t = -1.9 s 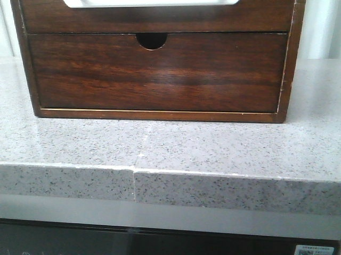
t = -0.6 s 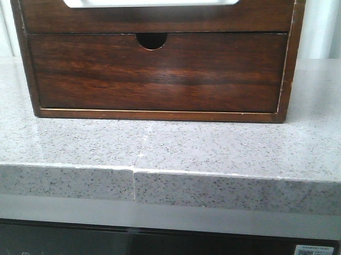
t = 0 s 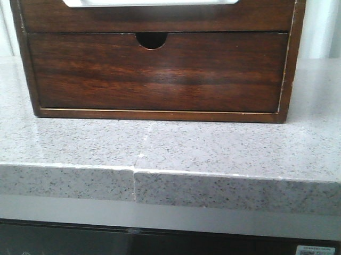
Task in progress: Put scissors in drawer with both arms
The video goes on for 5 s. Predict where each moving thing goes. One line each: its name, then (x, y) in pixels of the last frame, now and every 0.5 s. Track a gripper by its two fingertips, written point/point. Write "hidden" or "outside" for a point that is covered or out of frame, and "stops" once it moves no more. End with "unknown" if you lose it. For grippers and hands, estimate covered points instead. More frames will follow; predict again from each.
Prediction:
wooden drawer with white handle: (158, 15) (158, 15) (158, 15) (158, 15) (158, 15) (159, 14) (155, 14) (157, 16) (163, 19) (165, 22) (166, 23)
left gripper: outside outside (69, 3)/(67, 0) (116, 6)/(109, 0) (129, 2)/(126, 0) (121, 1)/(118, 0) outside outside outside outside outside

